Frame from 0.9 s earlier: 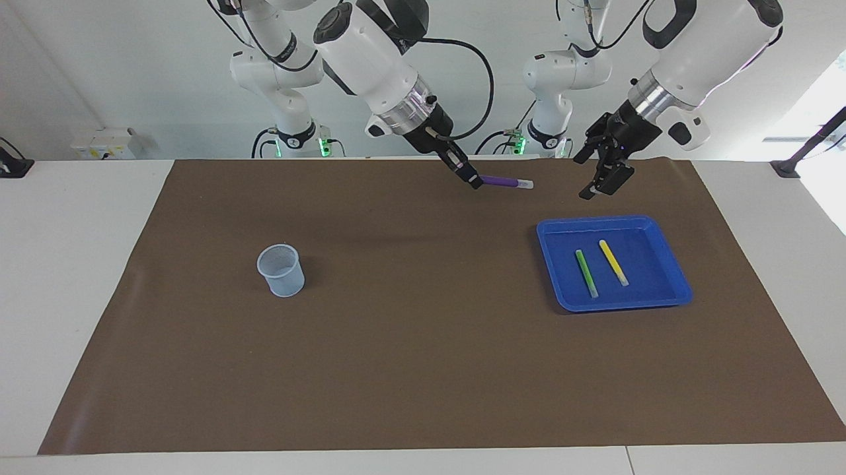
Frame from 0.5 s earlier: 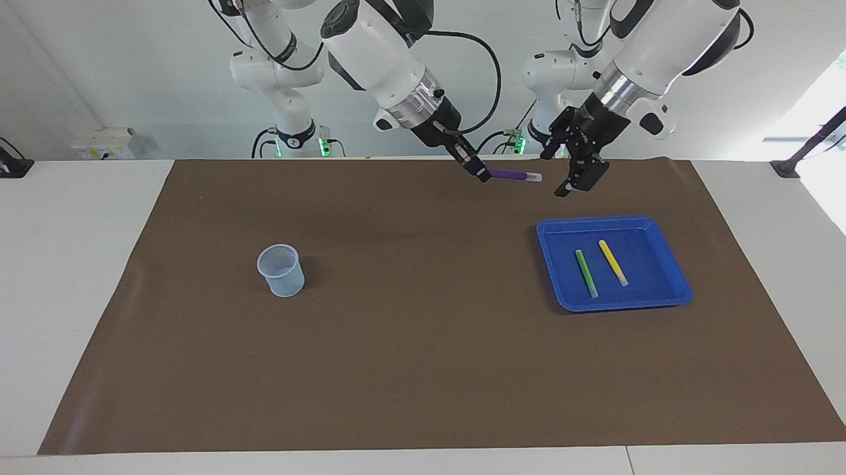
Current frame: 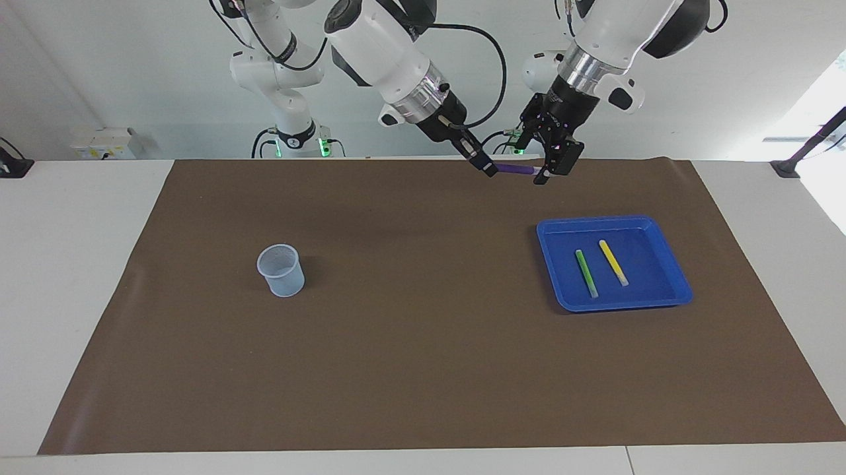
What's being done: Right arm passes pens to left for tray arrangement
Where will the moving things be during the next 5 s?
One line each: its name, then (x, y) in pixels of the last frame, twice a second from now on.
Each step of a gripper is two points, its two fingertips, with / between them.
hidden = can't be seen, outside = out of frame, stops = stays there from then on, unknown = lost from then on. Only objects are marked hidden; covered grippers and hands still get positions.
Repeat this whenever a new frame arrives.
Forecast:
purple pen: (520, 169) (521, 169) (521, 169) (521, 169) (522, 169) (524, 170) (540, 175) (589, 188) (636, 205) (653, 237) (652, 258)
robot's left gripper: (533, 185)/(515, 153) (527, 186)/(510, 157) (523, 184)/(511, 164) (525, 182)/(514, 165) (522, 178)/(519, 173) (524, 179)/(521, 174) (536, 183)/(533, 178) (602, 198)/(602, 193) (643, 219)/(647, 216) (655, 262)/(661, 260) (644, 269)/(650, 268)
robot's right gripper: (489, 167)/(493, 172) (490, 168)/(493, 172) (491, 167)/(494, 171) (491, 167)/(494, 171) (492, 166)/(495, 171) (489, 164)/(497, 173) (433, 177)/(459, 195) (332, 212)/(370, 221) (245, 225)/(291, 228) (212, 195)/(261, 200) (195, 181)/(245, 183)

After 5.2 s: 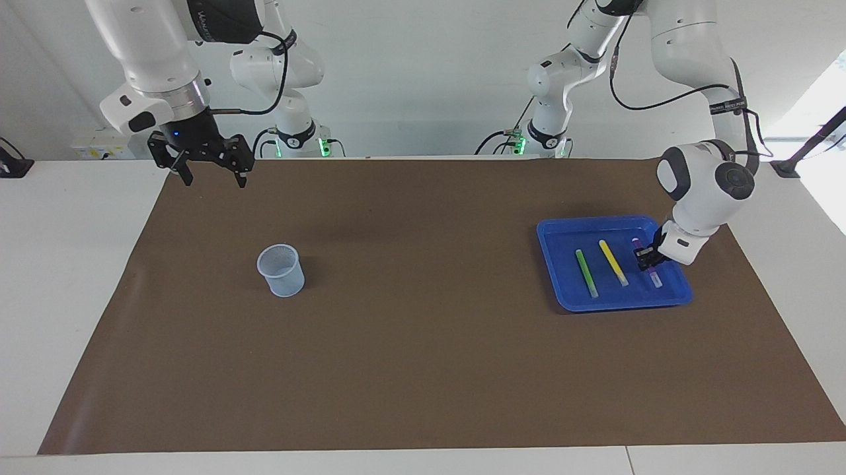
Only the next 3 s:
robot's left gripper: (644, 268)/(650, 267) (638, 268)/(655, 264) (633, 268)/(665, 262) (639, 264)/(675, 258) (626, 246)/(664, 241) (613, 184)/(653, 180) (611, 161)/(653, 158)

